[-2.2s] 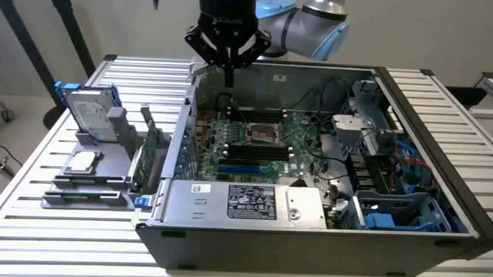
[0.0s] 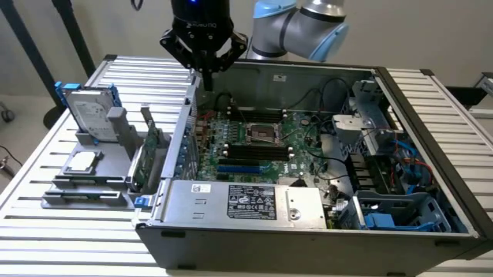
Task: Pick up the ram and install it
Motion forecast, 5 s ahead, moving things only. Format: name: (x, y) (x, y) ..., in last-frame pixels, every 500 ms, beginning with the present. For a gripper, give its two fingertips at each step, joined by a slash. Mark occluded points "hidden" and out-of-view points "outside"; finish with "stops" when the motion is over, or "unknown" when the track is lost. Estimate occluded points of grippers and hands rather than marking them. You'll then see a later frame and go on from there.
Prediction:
gripper: (210, 87)/(210, 87) (197, 89)/(196, 89) (183, 92)/(183, 92) (169, 96)/(169, 96) (156, 99)/(155, 99) (141, 102)/(141, 102) (127, 105)/(127, 105) (113, 108)/(113, 108) (100, 112)/(100, 112) (87, 115)/(87, 115) (76, 118)/(75, 118)

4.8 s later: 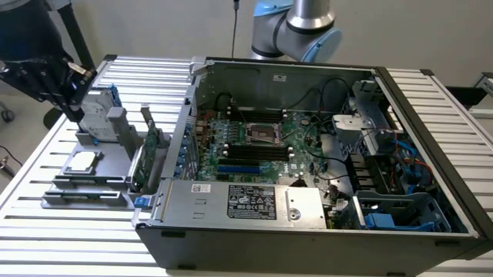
gripper: (80, 117)/(79, 117) (71, 120)/(70, 120) (65, 122)/(65, 122) (61, 124)/(61, 124) (58, 126)/(57, 126) stops

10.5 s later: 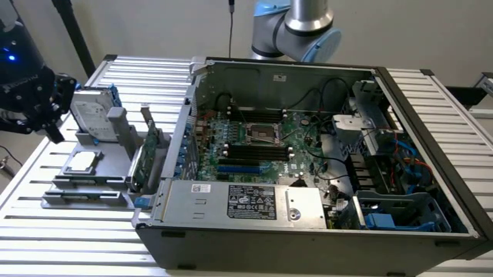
gripper: (58, 138)/(58, 138) (58, 139)/(58, 139) (59, 140)/(59, 140) (59, 140)/(59, 140) (60, 141)/(60, 141) (60, 141)/(60, 141) (60, 141)/(60, 141) (59, 141)/(59, 142) (55, 145)/(55, 145) (51, 149)/(51, 149) (51, 150)/(51, 150)

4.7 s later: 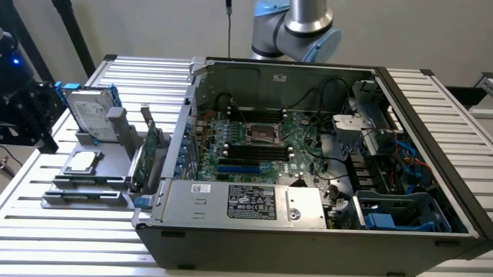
gripper: (51, 149)/(51, 150) (52, 150)/(50, 152) (57, 150)/(48, 162) (59, 153)/(48, 169) (61, 157)/(51, 173) (63, 161)/(54, 176) (66, 165)/(56, 180) (67, 169)/(58, 185) (69, 173)/(60, 189) (71, 177)/(62, 192) (73, 180)/(65, 195)

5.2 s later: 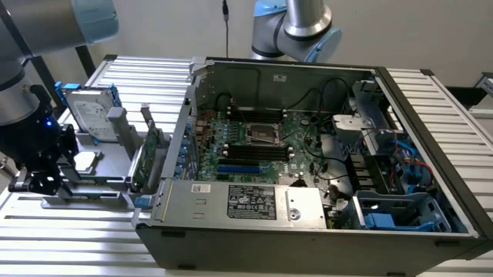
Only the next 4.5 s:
gripper: (74, 181)/(65, 196) (76, 184)/(68, 199) (78, 186)/(70, 202) (80, 189)/(72, 204) (81, 189)/(73, 204) stops

